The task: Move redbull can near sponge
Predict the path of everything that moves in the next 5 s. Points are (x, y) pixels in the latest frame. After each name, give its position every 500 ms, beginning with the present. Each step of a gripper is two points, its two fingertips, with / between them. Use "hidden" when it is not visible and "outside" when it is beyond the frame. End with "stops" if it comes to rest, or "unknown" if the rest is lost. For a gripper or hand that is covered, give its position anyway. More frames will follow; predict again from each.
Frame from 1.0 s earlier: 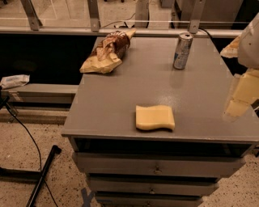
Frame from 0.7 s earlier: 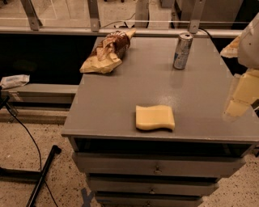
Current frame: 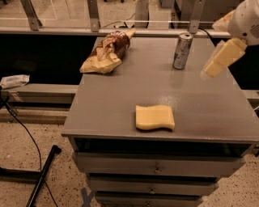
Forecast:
silver and blue Red Bull can: (183, 51) (183, 51) (183, 51) (183, 51) (183, 51) (184, 51) (185, 51) (191, 52) (187, 65) (177, 71) (167, 76)
robot gripper with yellow fingers: (204, 77)/(213, 26) (186, 49)/(206, 8) (173, 42)/(196, 11) (167, 43)/(189, 19) (171, 45)/(186, 26) (175, 46)/(183, 34) (178, 45)/(184, 35) (184, 47)/(190, 33) (178, 63)/(185, 42) (169, 68)/(175, 48) (159, 73)/(165, 55)

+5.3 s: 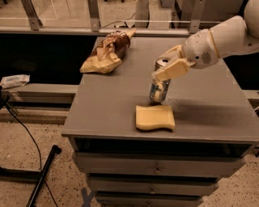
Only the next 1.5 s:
silver and blue Red Bull can: (161, 80) (163, 83) stops
robot gripper with yellow fingers: (153, 76)/(158, 59) (152, 79)/(156, 59) (156, 83)/(159, 53) (160, 86)/(162, 48)

